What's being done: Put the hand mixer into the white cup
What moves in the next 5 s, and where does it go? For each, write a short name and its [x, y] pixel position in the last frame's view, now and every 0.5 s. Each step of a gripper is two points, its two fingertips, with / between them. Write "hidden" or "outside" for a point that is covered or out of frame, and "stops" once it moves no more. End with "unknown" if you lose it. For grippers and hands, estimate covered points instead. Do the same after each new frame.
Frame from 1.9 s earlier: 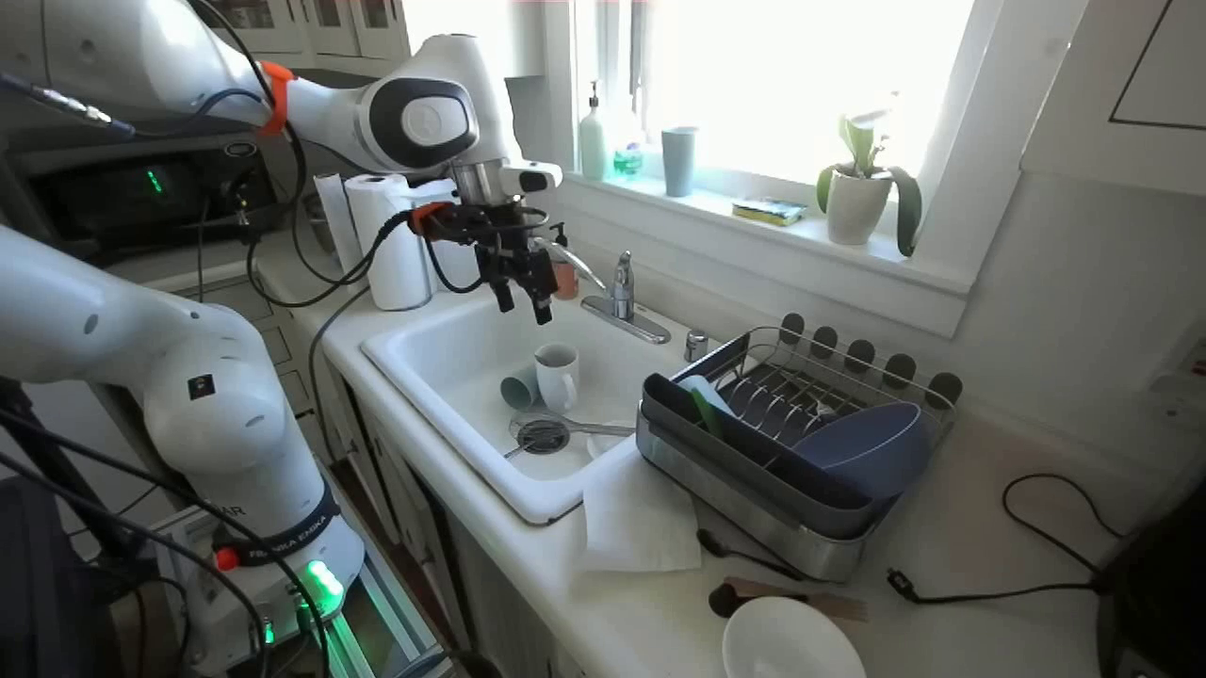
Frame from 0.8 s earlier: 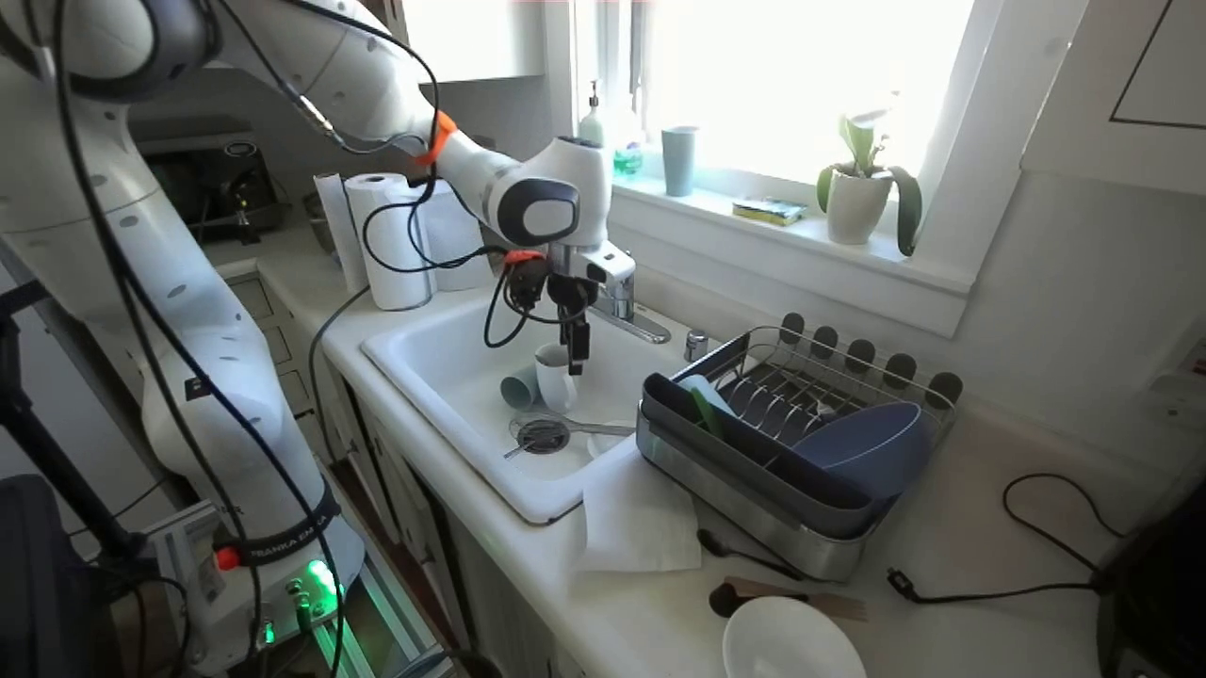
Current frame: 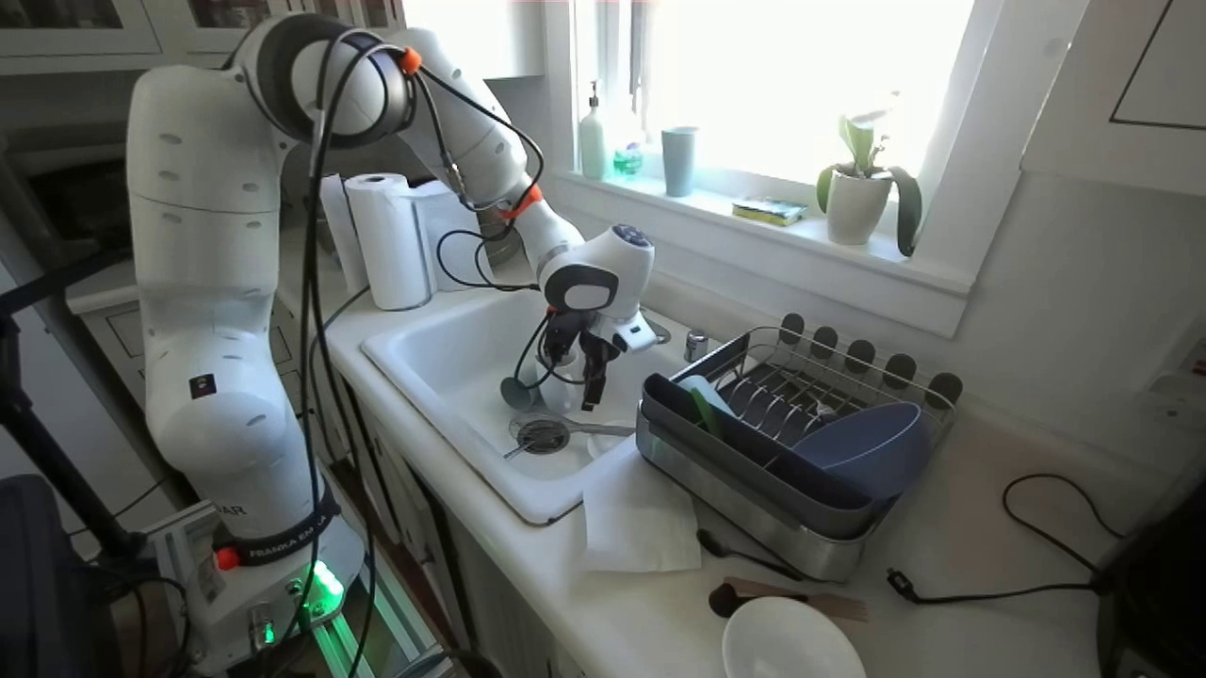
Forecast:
metal wire whisk: [573, 431] [573, 431] [573, 431] [573, 431] [573, 431] [573, 431] [576, 425] [578, 419] [589, 390] [593, 346] [596, 307]
gripper: [587, 409]/[588, 379] [589, 417]/[591, 387] [590, 440]/[594, 410] [599, 452]/[604, 422] [610, 449]/[616, 421] [616, 444]/[619, 429] [620, 443]/[622, 436] [631, 420]/[632, 413] [644, 387]/[645, 382] [642, 340]/[644, 334] [638, 284]/[640, 279]

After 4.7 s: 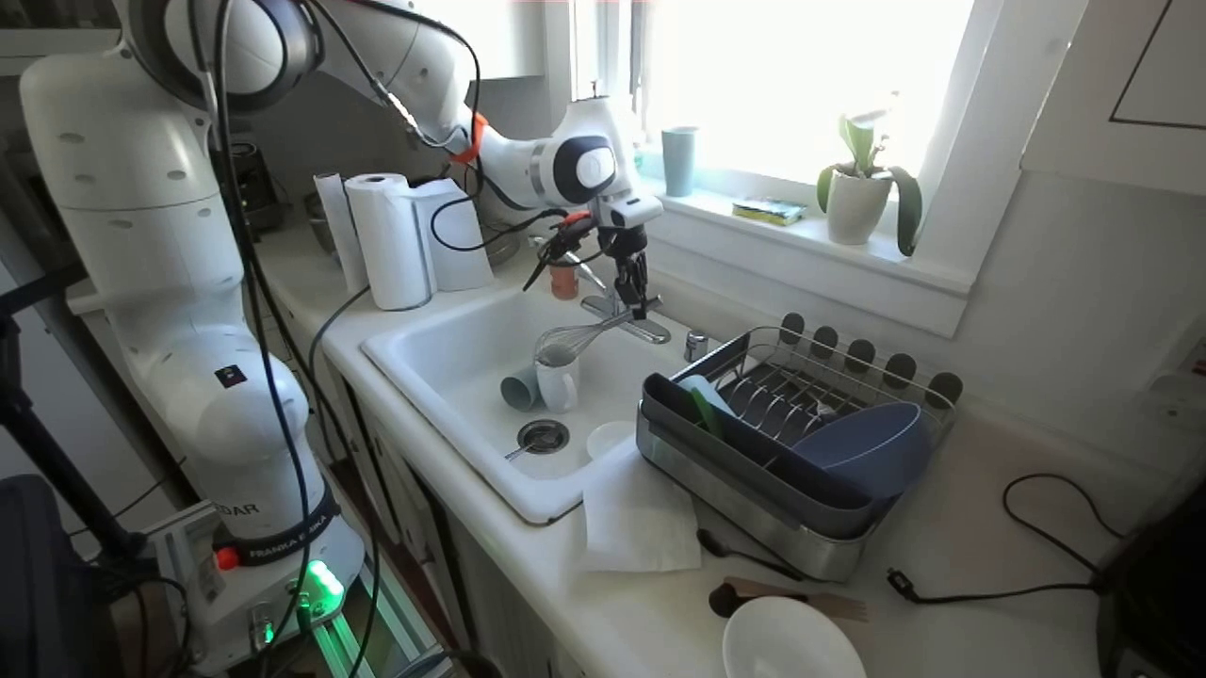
metal wire whisk: [594, 330] [597, 298] [590, 305] [581, 320] stops
gripper: [642, 318]/[644, 313] [636, 275]/[638, 269] [626, 279]/[627, 273] [619, 291]/[621, 285] [614, 298]/[616, 293] [610, 301]/[612, 296] [604, 309]/[610, 296] [597, 309]/[605, 291] [585, 289]/[584, 267] [549, 286]/[538, 262] [533, 291]/[520, 267]

